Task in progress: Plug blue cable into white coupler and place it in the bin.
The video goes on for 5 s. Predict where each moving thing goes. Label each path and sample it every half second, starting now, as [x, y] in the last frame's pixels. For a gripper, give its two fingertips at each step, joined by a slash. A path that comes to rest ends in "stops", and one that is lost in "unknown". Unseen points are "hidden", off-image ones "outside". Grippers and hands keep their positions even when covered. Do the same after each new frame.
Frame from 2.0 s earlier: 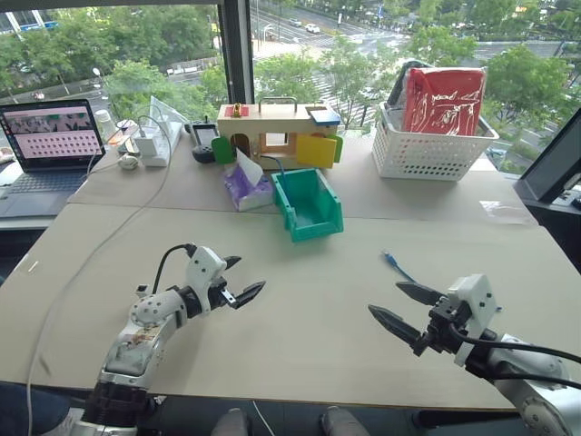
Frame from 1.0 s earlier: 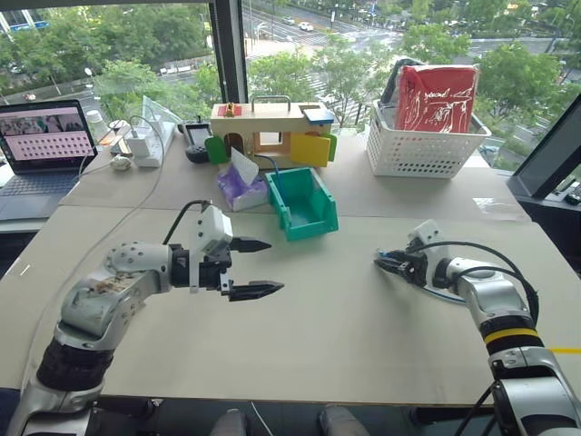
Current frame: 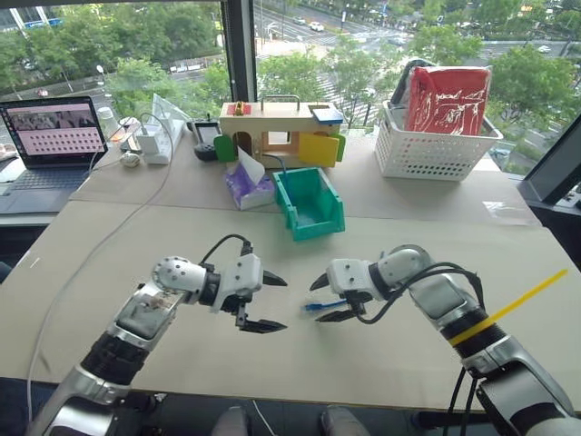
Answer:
blue cable: [356, 296] [356, 296] [361, 300] [402, 278] [392, 284] [389, 285] [393, 283] [395, 272] [387, 266] [374, 261] [355, 262]
left gripper: [288, 285]/[288, 327] [305, 291]/[308, 330] [313, 305]/[314, 312] [350, 285]/[353, 293] [351, 289]/[354, 298] [350, 289]/[352, 299] [354, 288]/[357, 297] [350, 280]/[361, 308] [296, 235]/[316, 266] [221, 201]/[251, 229] [123, 272]/[159, 284]
right gripper: [310, 290]/[315, 320] [361, 270]/[354, 306] [389, 268]/[373, 300] [343, 320]/[335, 320] [346, 280]/[350, 294] [342, 270]/[350, 292] [353, 276]/[357, 289] [355, 276]/[358, 286] [349, 271]/[353, 281] [340, 266]/[344, 275] [323, 270]/[327, 278]

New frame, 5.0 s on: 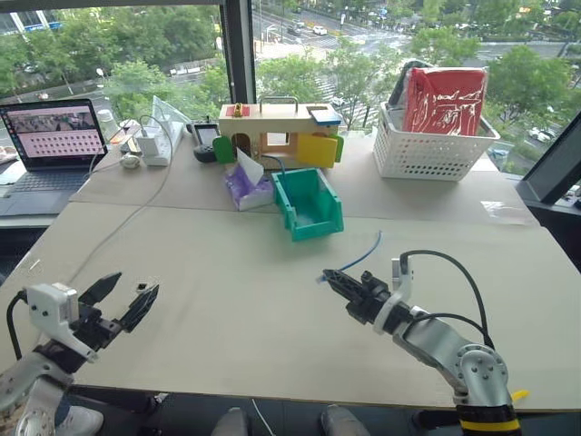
blue cable: [355, 262] [353, 261] [361, 263] [393, 265] [413, 266] [415, 265] [415, 264] [406, 258] [397, 260] [384, 269] [383, 268]
white coupler: [145, 292] [142, 293] [166, 290] [274, 287] [320, 292] [318, 295] [318, 295] [329, 294] [336, 300] [336, 303] [339, 305]
left gripper: [123, 272]/[159, 284] [141, 282]/[174, 289] [174, 280]/[184, 282] [286, 282]/[291, 290] [330, 285]/[334, 301] [320, 279]/[326, 309] [318, 285]/[323, 305] [330, 290]/[333, 304] [334, 296]/[338, 310] [333, 299]/[337, 314] [334, 301]/[340, 316]
right gripper: [323, 270]/[327, 278] [321, 268]/[325, 277] [330, 268]/[332, 276] [356, 266]/[358, 275] [372, 264]/[374, 274] [374, 262]/[375, 272] [373, 260]/[375, 271] [361, 272]/[361, 281] [353, 278]/[354, 287] [346, 286]/[346, 295] [346, 289]/[347, 298]

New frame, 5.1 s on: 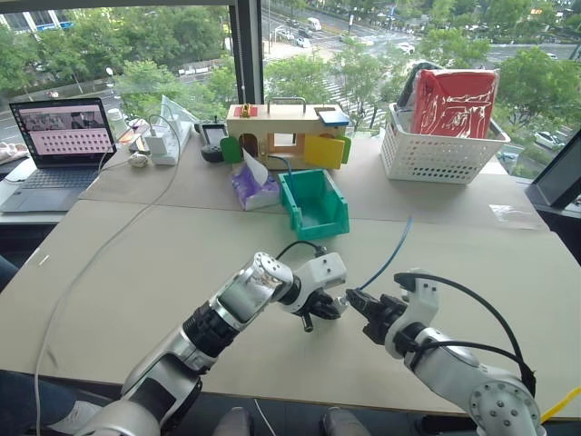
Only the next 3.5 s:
blue cable: [384, 267] [381, 269] [374, 272] [366, 275] [368, 271] [374, 236] [343, 141] [320, 163]
white coupler: [340, 305] [339, 306] [336, 309] [332, 314] [335, 309] [338, 276] [318, 198] [327, 216]
left gripper: [335, 302]/[340, 316] [333, 302]/[340, 317] [330, 306]/[337, 321] [326, 311]/[333, 325] [323, 308]/[331, 329] [313, 293]/[324, 325] [283, 269]/[300, 296] [262, 258]/[285, 280]
right gripper: [347, 290]/[348, 298] [345, 291]/[347, 300] [340, 295]/[342, 304] [335, 300]/[336, 309] [338, 295]/[339, 304] [345, 261]/[345, 269] [319, 174]/[320, 182] [308, 157]/[314, 166]

